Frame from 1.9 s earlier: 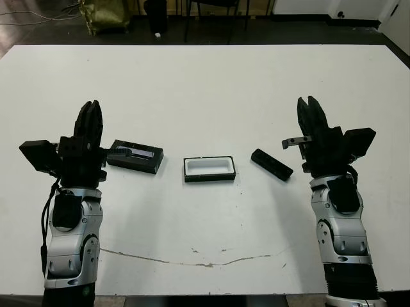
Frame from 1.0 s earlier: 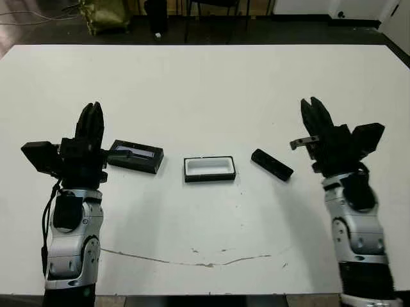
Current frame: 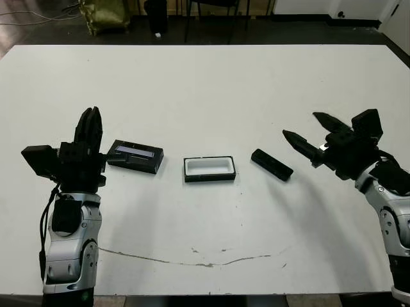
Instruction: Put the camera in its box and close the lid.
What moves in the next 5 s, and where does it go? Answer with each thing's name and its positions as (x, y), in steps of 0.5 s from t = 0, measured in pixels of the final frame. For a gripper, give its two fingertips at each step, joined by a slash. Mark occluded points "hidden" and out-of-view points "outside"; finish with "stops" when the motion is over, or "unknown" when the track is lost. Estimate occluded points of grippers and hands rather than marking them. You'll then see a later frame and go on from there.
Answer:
right gripper: (283, 130)/(313, 113) (276, 146)/(299, 128) (271, 154)/(292, 135) (270, 153)/(290, 133) (267, 157)/(284, 139) (263, 165)/(283, 142) (260, 172)/(282, 143) (258, 176)/(282, 143) (260, 181)/(284, 149) (263, 181)/(282, 155) (267, 177)/(278, 160)

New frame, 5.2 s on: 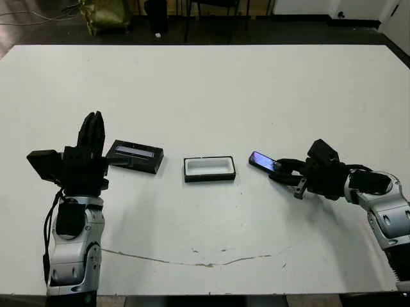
slim black camera: (270, 166) (271, 131) (250, 104) (203, 143) (206, 151) (209, 153) (209, 162) (209, 164) stops
left gripper: (92, 113)/(99, 111) (92, 113)/(99, 112) (93, 114)/(100, 113) (94, 116)/(101, 114) (94, 116)/(101, 114) (95, 116)/(102, 115) (95, 120)/(102, 119) stops
right gripper: (268, 176)/(276, 161) (269, 142)/(276, 128) (250, 114)/(255, 98) (208, 152)/(206, 136) (211, 160)/(209, 143) (215, 162)/(212, 145) (217, 169)/(213, 153) (215, 173)/(212, 155) (213, 173)/(209, 155) (208, 176)/(201, 159) (213, 159)/(215, 130)

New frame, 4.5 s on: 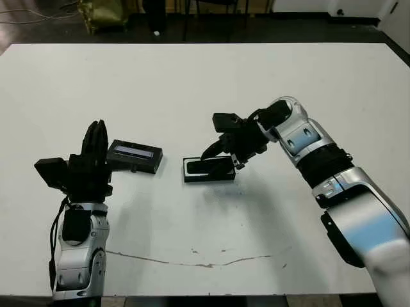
left gripper: (95, 121)/(102, 120) (94, 121)/(101, 120) (93, 122)/(100, 121) (75, 100)/(82, 99) (84, 72)/(91, 74) (102, 81)/(107, 85) (112, 103)/(115, 108) (123, 119)/(125, 124) (128, 130)/(128, 135) (127, 138)/(126, 143) (123, 145)/(121, 150)
right gripper: (208, 176)/(201, 159) (213, 159)/(215, 130) (218, 143)/(229, 102) (261, 133)/(276, 112) (285, 128)/(296, 121) (287, 129)/(295, 123) (285, 131)/(293, 125) (283, 133)/(291, 127) (281, 134)/(289, 128) stops

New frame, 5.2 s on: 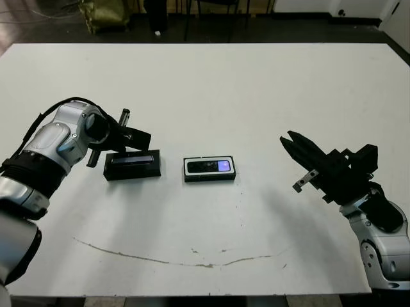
black box lid: (132, 165) (133, 170) (134, 175) (135, 179) stops
left gripper: (123, 150)/(121, 155) (119, 157)/(117, 162) (116, 164)/(113, 168) (115, 171)/(112, 175) (109, 170)/(106, 174) (76, 109)/(78, 116) (65, 87)/(82, 102) (82, 114)/(112, 142) (102, 134)/(134, 173) (114, 146)/(141, 186) (118, 158)/(145, 195)
right gripper: (280, 137)/(288, 131) (279, 138)/(287, 132) (279, 138)/(286, 132) (279, 139)/(287, 133) (279, 141)/(286, 135) (276, 144)/(283, 138) (273, 145)/(280, 140) stops

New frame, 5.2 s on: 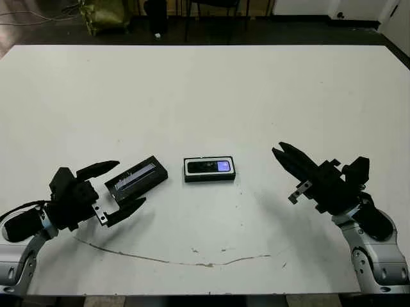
black box lid: (136, 181) (136, 181) (136, 181) (136, 181) (136, 181) (136, 179) (143, 168) (157, 150) (169, 142) (180, 150) (190, 158)
left gripper: (120, 162)/(146, 198) (120, 163)/(145, 199) (120, 164)/(144, 199) (121, 168)/(141, 199) (121, 174)/(138, 197) (120, 174)/(138, 195) (126, 163)/(143, 184) (139, 143)/(154, 167) (151, 133)/(165, 158) (163, 142)/(175, 167) (174, 149)/(183, 174)

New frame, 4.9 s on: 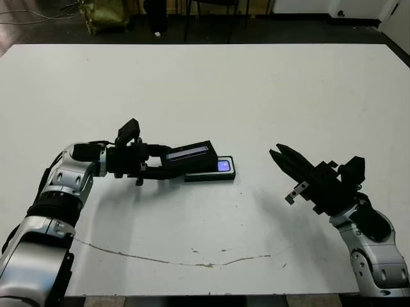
black box lid: (189, 157) (192, 158) (196, 160) (199, 161) (204, 162) (209, 164) (212, 164) (214, 166) (216, 167) (214, 168) (211, 168)
left gripper: (173, 149)/(183, 173) (177, 150)/(186, 175) (181, 151)/(189, 177) (184, 153)/(192, 179) (188, 154)/(196, 181) (194, 155)/(202, 182) (196, 155)/(204, 182) (199, 155)/(205, 182) (201, 155)/(206, 183) (208, 149)/(209, 184) (217, 143)/(214, 185)

